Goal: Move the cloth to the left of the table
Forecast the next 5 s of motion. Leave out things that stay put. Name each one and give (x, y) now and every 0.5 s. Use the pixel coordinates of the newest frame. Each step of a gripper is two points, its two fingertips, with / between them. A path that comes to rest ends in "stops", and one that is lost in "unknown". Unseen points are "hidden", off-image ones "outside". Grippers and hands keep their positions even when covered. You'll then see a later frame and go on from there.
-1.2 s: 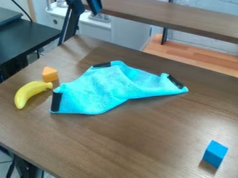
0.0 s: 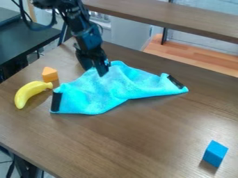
turquoise cloth with black tabs: (111, 88) (111, 88) (111, 88) (109, 92) (101, 104) (87, 117) (95, 108) (103, 99) (105, 100) (106, 103) (106, 105)
robot gripper: (87, 70)/(102, 77) (94, 74)/(109, 82) (97, 81)/(112, 90) (94, 87)/(108, 96) (86, 97)/(99, 109) (72, 108)/(83, 121) (80, 100)/(93, 112) (89, 91)/(103, 102) (91, 92)/(105, 102) (92, 94)/(105, 106) (92, 96)/(106, 109)

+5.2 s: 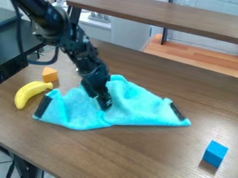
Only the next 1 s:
turquoise cloth with black tabs: (107, 106) (111, 97) (116, 87)
robot gripper: (93, 97)/(106, 110) (96, 89)/(110, 100) (100, 81)/(115, 90)

